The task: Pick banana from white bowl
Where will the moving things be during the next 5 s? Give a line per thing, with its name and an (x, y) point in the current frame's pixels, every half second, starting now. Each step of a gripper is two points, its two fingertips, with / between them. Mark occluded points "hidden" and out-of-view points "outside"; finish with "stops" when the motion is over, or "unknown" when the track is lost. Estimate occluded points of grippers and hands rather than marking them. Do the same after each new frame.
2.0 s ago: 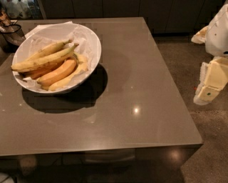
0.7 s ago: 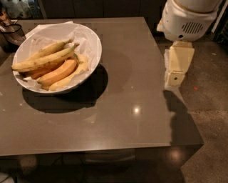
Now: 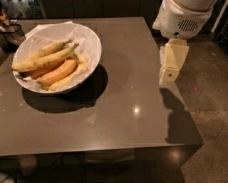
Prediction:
cream robot gripper: (166, 84)/(163, 74) (145, 74)/(143, 64) (134, 69)/(132, 59) (124, 64)/(122, 54) (106, 53)/(105, 44) (95, 54)/(94, 44) (85, 55)/(83, 45) (79, 58)/(77, 48) (74, 59)/(73, 49) (70, 59)/(69, 49) (65, 58)/(64, 48)

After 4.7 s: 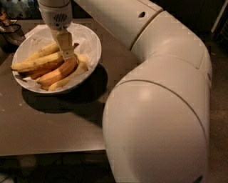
cream robot gripper: (68, 59)/(67, 49) (63, 58)/(63, 48) (62, 59)/(61, 49) (61, 61)/(61, 50) (61, 63)/(61, 52) (59, 64)/(59, 53) (59, 66)/(59, 55) (59, 68)/(59, 56) (58, 68)/(59, 56) (58, 65)/(58, 57) (56, 63)/(57, 55)

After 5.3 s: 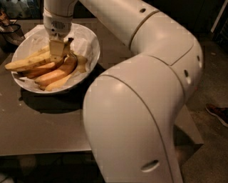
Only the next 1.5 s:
spotted yellow banana: (40, 58) (33, 54) (23, 52) (15, 51)
cream robot gripper: (56, 61)/(56, 53) (51, 58)/(52, 50) (42, 56)/(44, 48) (35, 56)/(37, 47)

